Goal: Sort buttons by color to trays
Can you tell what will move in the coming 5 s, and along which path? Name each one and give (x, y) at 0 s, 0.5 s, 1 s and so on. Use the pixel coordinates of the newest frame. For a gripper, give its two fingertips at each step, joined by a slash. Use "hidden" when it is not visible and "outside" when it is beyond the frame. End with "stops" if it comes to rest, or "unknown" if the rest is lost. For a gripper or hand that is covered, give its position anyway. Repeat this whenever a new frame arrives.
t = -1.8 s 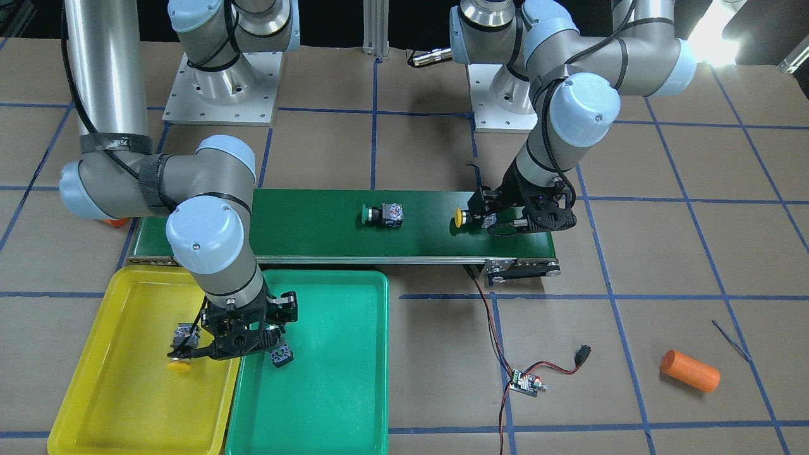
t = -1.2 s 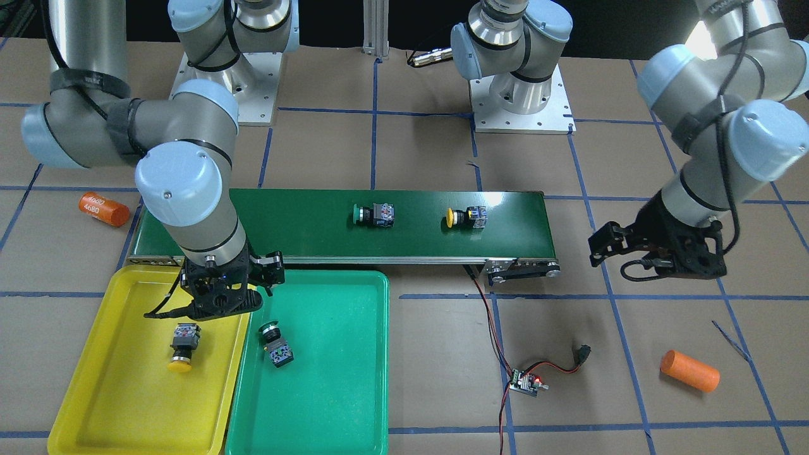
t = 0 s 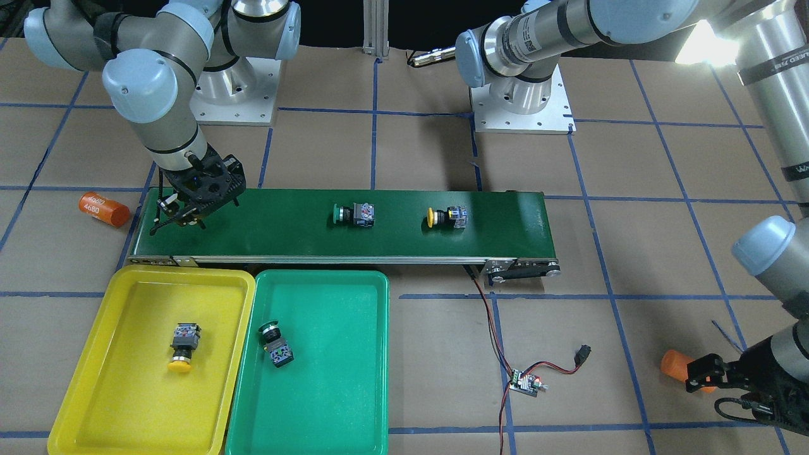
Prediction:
green push button: (354, 215) (346, 215) (337, 215) (329, 215) (321, 215) (313, 215) (304, 215) (295, 214) (286, 214) (277, 214) (267, 214)
yellow push button: (446, 217) (439, 217) (432, 217) (424, 217) (416, 217) (407, 217) (399, 217) (390, 217) (381, 217) (372, 217) (363, 217)
plain orange cylinder: (690, 370) (690, 370) (690, 370) (679, 351) (660, 317) (633, 282) (542, 231) (504, 220) (486, 222) (477, 219) (468, 219)
robot's left gripper: (741, 402)/(690, 386) (730, 390)/(682, 374) (718, 382)/(673, 367) (705, 377)/(664, 362) (699, 357)/(659, 346) (654, 289)/(613, 286) (554, 226)/(513, 228) (515, 220)/(474, 220) (518, 223)/(474, 222) (559, 203)/(505, 202) (594, 173)/(533, 174)
robot's right gripper: (235, 204)/(205, 224) (221, 210)/(205, 239) (220, 213)/(210, 243) (223, 213)/(212, 242) (222, 212)/(212, 242) (221, 213)/(210, 243) (221, 213)/(210, 243) (223, 212)/(213, 242) (224, 213)/(214, 243) (228, 211)/(218, 241) (234, 208)/(225, 238)

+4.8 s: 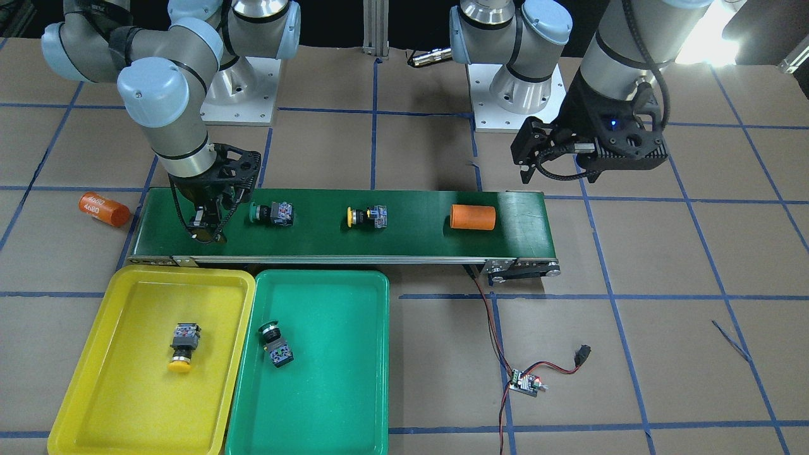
green push button: (272, 214) (262, 214) (255, 214) (249, 217) (251, 227) (262, 251) (289, 295) (311, 331) stops
yellow push button: (368, 217) (359, 217) (349, 217) (340, 217) (331, 217) (322, 216) (314, 216) (306, 216) (296, 216) (286, 216) (276, 216)
plain orange cylinder: (473, 217) (463, 220) (455, 220) (446, 220) (437, 220) (428, 220) (421, 220) (413, 220) (402, 220) (392, 220) (382, 220)
robot's left gripper: (584, 180)/(525, 180) (603, 176)/(544, 177) (605, 177)/(547, 179) (606, 178)/(548, 179) (613, 175)/(555, 177) (612, 183)/(554, 186) (606, 185)/(550, 191) stops
robot's right gripper: (232, 210)/(223, 240) (238, 203)/(229, 233) (242, 199)/(235, 229) (246, 207)/(242, 224) (247, 211)/(243, 225) (253, 250)/(248, 265) (293, 305)/(290, 324) (299, 315)/(295, 351) (246, 309)/(237, 346) (222, 265)/(213, 303) (230, 222)/(221, 258)

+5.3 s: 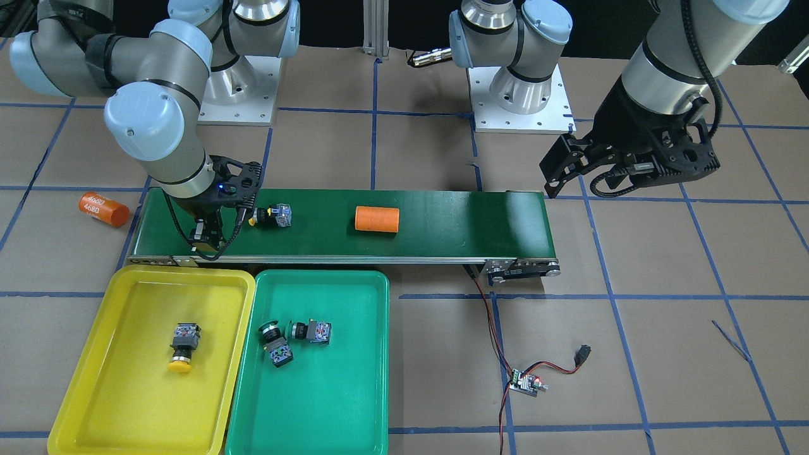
yellow push button: (271, 216) (262, 216) (254, 215) (247, 215) (242, 214) (236, 220) (219, 281) (203, 343) (196, 365) stops
plain orange cylinder: (377, 220) (368, 219) (359, 219) (351, 219) (343, 219) (335, 219) (325, 219) (316, 219) (307, 219) (298, 219) (289, 218)
robot's right gripper: (233, 208)/(225, 243) (237, 187)/(230, 221) (240, 195)/(232, 227) (242, 197)/(234, 229) (243, 197)/(236, 226) (238, 211)/(234, 225) (214, 276)/(209, 292) (210, 336)/(201, 368) (213, 309)/(198, 362) (202, 243)/(185, 298) (214, 213)/(195, 267)

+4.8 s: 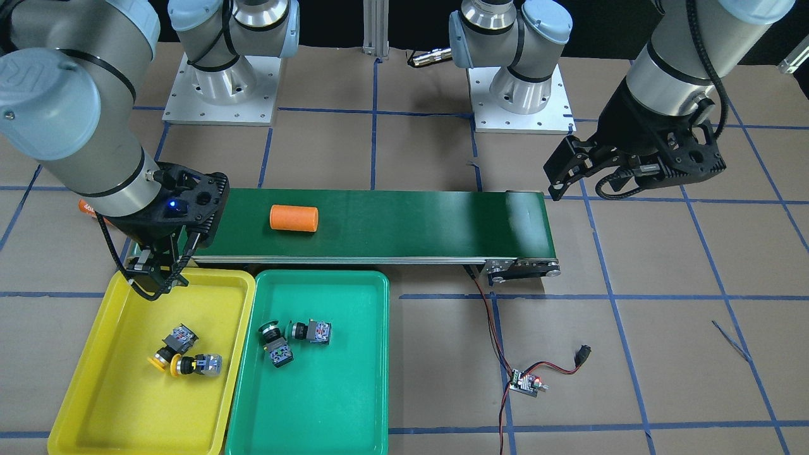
plain orange cylinder: (293, 219) (284, 218) (276, 217) (268, 217) (259, 217) (247, 217) (236, 217) (228, 217) (222, 217) (210, 217) (198, 216)
robot's right gripper: (204, 226)/(185, 280) (215, 194)/(197, 248) (216, 140)/(191, 192) (227, 117)/(175, 153) (230, 121)/(163, 131) (227, 127)/(162, 123) stops

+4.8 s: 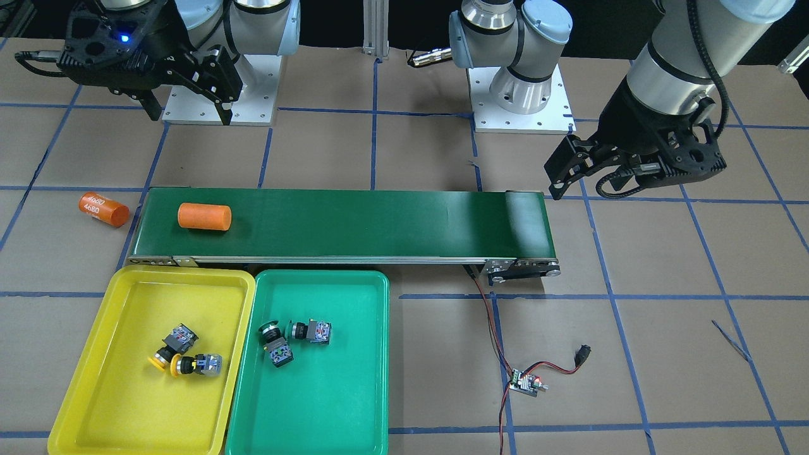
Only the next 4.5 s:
plain orange cylinder: (204, 216) (193, 216) (182, 216) (172, 216) (162, 216) (152, 216) (142, 215) (129, 224) (128, 221) (135, 208)

